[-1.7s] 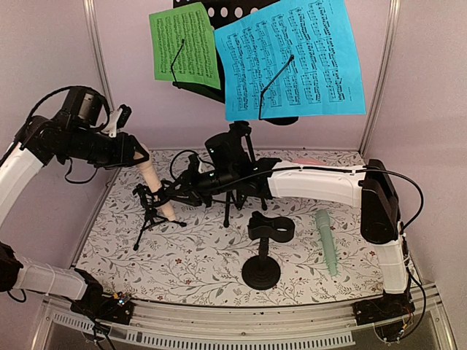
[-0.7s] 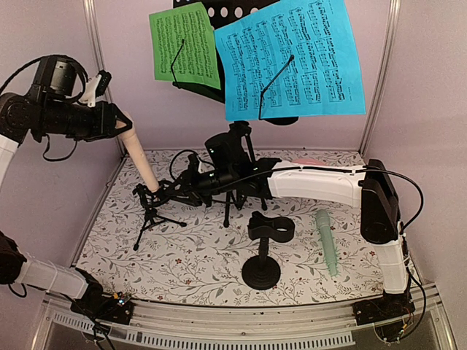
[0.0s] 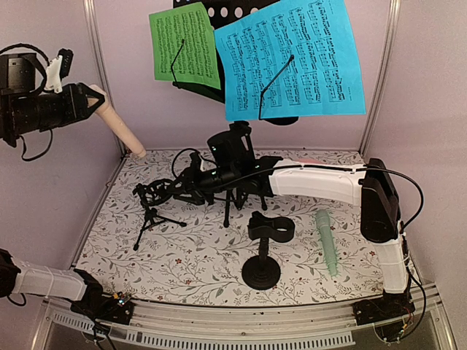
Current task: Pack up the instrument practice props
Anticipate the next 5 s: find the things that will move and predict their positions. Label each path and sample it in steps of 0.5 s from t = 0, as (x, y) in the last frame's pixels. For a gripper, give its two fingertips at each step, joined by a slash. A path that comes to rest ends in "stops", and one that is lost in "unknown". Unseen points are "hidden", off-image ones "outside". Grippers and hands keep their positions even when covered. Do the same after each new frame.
beige toy microphone: (117, 121) (120, 110) (136, 111) (166, 144) (191, 172) (206, 190) (214, 216) (217, 233) (222, 244) (226, 256) (217, 265)
robot's left gripper: (89, 104)/(103, 99) (88, 93)/(100, 88) (105, 91)/(115, 87) (141, 121)/(149, 118) (167, 145)/(175, 142) (190, 162)/(200, 160) (200, 186)/(211, 184) (206, 206)/(218, 205) (213, 214)/(225, 213) (219, 226)/(231, 225) (214, 233)/(227, 233)
robot's right gripper: (169, 189)/(175, 195) (166, 185)/(175, 194) (170, 165)/(181, 176) (198, 183)/(211, 193) (220, 199)/(233, 208) (238, 177)/(250, 187) (253, 164)/(265, 170) (280, 166)/(291, 168) (285, 167)/(296, 170) (285, 178)/(295, 184) (285, 186)/(294, 192)

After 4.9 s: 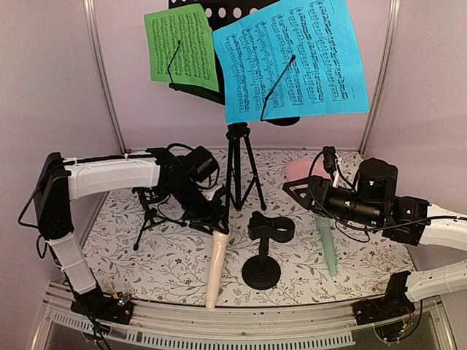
beige toy microphone: (217, 265) (217, 268) (205, 263) (187, 254) (176, 250) stops
robot's left gripper: (215, 233)/(227, 233) (210, 235)/(222, 235) (209, 234)/(221, 232) (213, 220)/(225, 217) (213, 205)/(225, 202) (206, 175)/(217, 173) (188, 149)/(199, 147) (182, 129)/(199, 123) (197, 108)/(209, 100) (216, 97)/(229, 103) (252, 77)/(274, 95)
robot's right gripper: (285, 186)/(294, 192) (287, 185)/(296, 191) (287, 186)/(297, 193) (286, 185)/(297, 192) (294, 179)/(304, 184) (309, 166)/(315, 158) (353, 137)/(358, 125) (397, 84)/(397, 78) (330, 57)/(338, 57) (340, 53)/(340, 53) (351, 54)/(351, 54)

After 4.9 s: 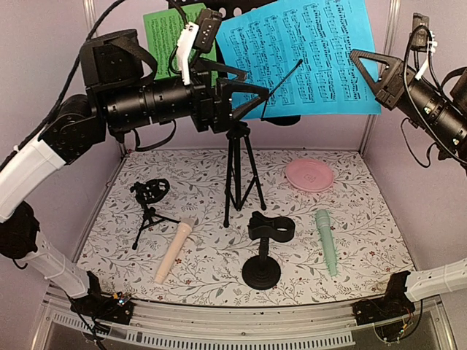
blue sheet music: (300, 58) (298, 57) (297, 57) (298, 56) (298, 56) (302, 54) (309, 50) (342, 35) (358, 40) (369, 56) (356, 87)
robot's left gripper: (246, 75)/(267, 93) (270, 100)/(287, 115) (258, 86)/(275, 100) (271, 94)/(281, 103) (269, 93)/(273, 96) (263, 94)/(264, 95) (256, 93)/(257, 94) (257, 93)/(258, 94) (252, 93)/(259, 97) (241, 86)/(272, 105) (230, 80)/(269, 103)
robot's right gripper: (351, 53)/(351, 53) (346, 59)/(346, 59) (342, 63)/(342, 63) (344, 62)/(344, 62) (345, 62)/(345, 62) (350, 56)/(350, 56) (367, 39)/(367, 39) (405, 21)/(405, 21) (418, 36)/(418, 36) (422, 71)/(422, 71) (397, 107)/(397, 108)

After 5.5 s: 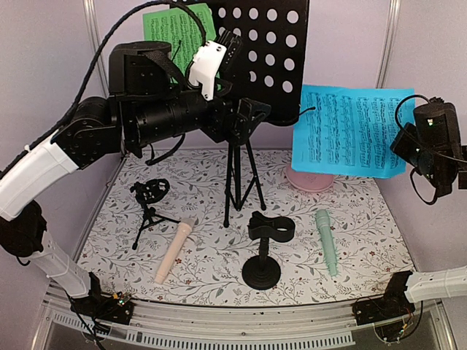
blue sheet music: (352, 131) (358, 150) (357, 177) (360, 221) (361, 227) (363, 228) (366, 229) (371, 242) stops
robot's left gripper: (230, 87)/(268, 109) (233, 90)/(270, 112) (231, 104)/(265, 125) (216, 111)/(249, 130) (219, 131)/(250, 152) (194, 139)/(220, 154) (193, 146)/(220, 156) (190, 126)/(219, 131) (184, 103)/(213, 104) (175, 77)/(204, 74) (180, 41)/(208, 34)
robot's right gripper: (402, 136)/(402, 136) (387, 140)/(387, 140) (398, 145)/(398, 145) (396, 206)/(396, 206) (393, 228)/(395, 231) (390, 225)/(395, 238) (385, 208)/(398, 227) (382, 165)/(399, 179) (366, 139)/(381, 145) (359, 107)/(367, 109) (331, 62)/(334, 59)

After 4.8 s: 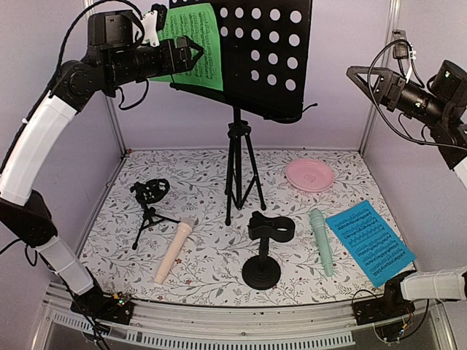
green sheet music: (185, 47) (188, 47) (188, 46) (188, 46) (190, 46) (191, 45) (192, 45) (192, 43) (184, 37) (128, 13) hidden
robot's left gripper: (173, 57)/(201, 51) (198, 32)/(224, 24) (191, 16)/(212, 6) (188, 22)/(202, 16) (202, 12)/(240, 5) (185, 6)/outside (186, 15)/(207, 10) (192, 16)/(200, 14) (203, 1)/(203, 1) outside (89, 72)/(89, 72)
robot's right gripper: (348, 72)/(351, 71) (300, 71)/(308, 68) (276, 80)/(284, 75) (276, 76)/(285, 71) (276, 76)/(285, 71) (274, 76)/(283, 71) (275, 76)/(283, 71) (276, 76)/(284, 71) (276, 77)/(284, 72) (281, 69)/(290, 64) (288, 70)/(297, 67)

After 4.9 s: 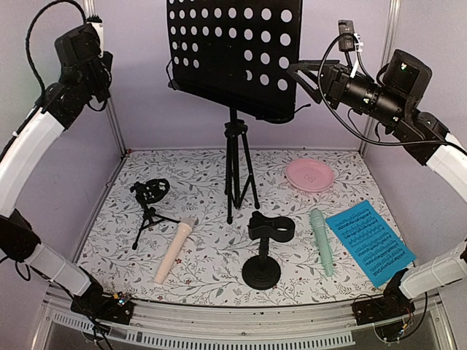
green sheet music: hidden (70, 195) (118, 195) stops
black perforated music stand: (233, 93) (235, 93) (235, 93) (235, 93) (236, 92) (236, 89) (237, 89) (238, 88) (240, 88) (242, 88) (248, 84)
small black tripod microphone stand: (151, 210) (151, 210) (151, 210) (151, 210) (151, 210) (151, 210) (151, 210) (152, 211) (155, 213) (157, 215) (139, 214)
robot's left gripper: (84, 60)/(84, 60) (96, 155)/(121, 151) (143, 122)/(167, 123) (182, 125)/(202, 132) (202, 125)/(223, 134) (222, 118)/(245, 132) (223, 155)/(242, 174) (235, 146)/(254, 163) (222, 149)/(246, 164) (231, 139)/(255, 154) (241, 134)/(264, 147)
robot's right gripper: (289, 68)/(298, 65) (293, 76)/(304, 74) (295, 49)/(309, 47) (285, 48)/(291, 47) (280, 49)/(280, 49) (277, 46)/(277, 45) (277, 45)/(278, 45) (281, 45)/(282, 45) (281, 45)/(282, 45) stops

